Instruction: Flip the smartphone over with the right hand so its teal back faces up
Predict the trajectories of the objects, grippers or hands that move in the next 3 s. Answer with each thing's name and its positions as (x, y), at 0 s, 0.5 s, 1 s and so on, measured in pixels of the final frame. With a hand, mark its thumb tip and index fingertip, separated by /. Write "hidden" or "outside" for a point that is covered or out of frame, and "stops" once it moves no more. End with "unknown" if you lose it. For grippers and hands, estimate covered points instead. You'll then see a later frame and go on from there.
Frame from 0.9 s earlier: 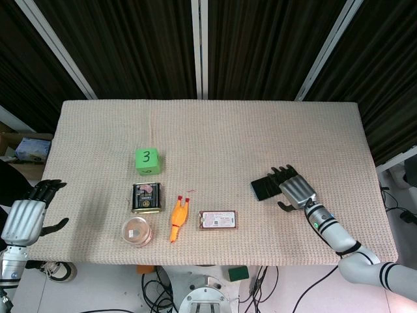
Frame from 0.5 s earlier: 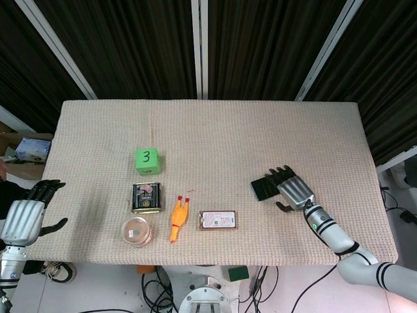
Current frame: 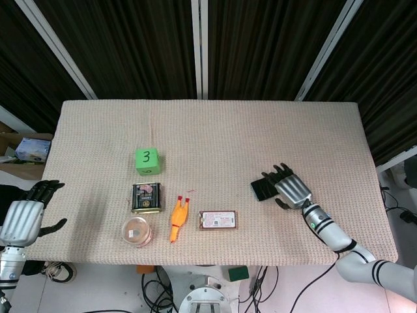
teal smartphone: (275, 185) (275, 185) (271, 181) (270, 178) (275, 171) stops
right robot hand: (276, 200)/(263, 173) (273, 195)/(263, 177) (270, 191)/(263, 175) (268, 184)/(263, 174) (271, 167)/(265, 163) (280, 161)/(273, 141) (318, 199)/(322, 169)

